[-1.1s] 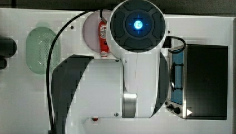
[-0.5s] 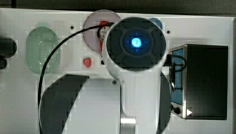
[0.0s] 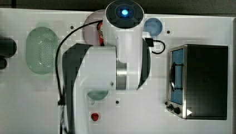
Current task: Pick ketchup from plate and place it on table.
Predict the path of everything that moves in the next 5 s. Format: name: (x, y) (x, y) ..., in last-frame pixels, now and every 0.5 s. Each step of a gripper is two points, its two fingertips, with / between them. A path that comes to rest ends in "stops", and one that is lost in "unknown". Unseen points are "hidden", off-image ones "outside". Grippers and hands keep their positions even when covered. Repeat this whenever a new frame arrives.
red ketchup bottle: (104, 38) hidden hidden hidden (105, 35) (104, 34) hidden hidden hidden hidden (129, 78)
gripper: (126, 69)/(110, 55) (119, 59)/(101, 52) (113, 47)/(97, 43) (114, 46)/(99, 45) (115, 42)/(100, 41) (111, 40)/(101, 39) (111, 36)/(101, 35) (111, 33)/(99, 31) (130, 40)/(116, 36) (134, 71)/(122, 66) (130, 85)/(119, 81)

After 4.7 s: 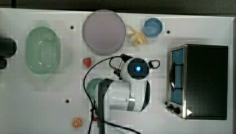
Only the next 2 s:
gripper: (132, 79)/(121, 75) (130, 85)/(119, 81) (132, 84)/(117, 78) (135, 70)/(120, 58) (138, 65)/(119, 46)

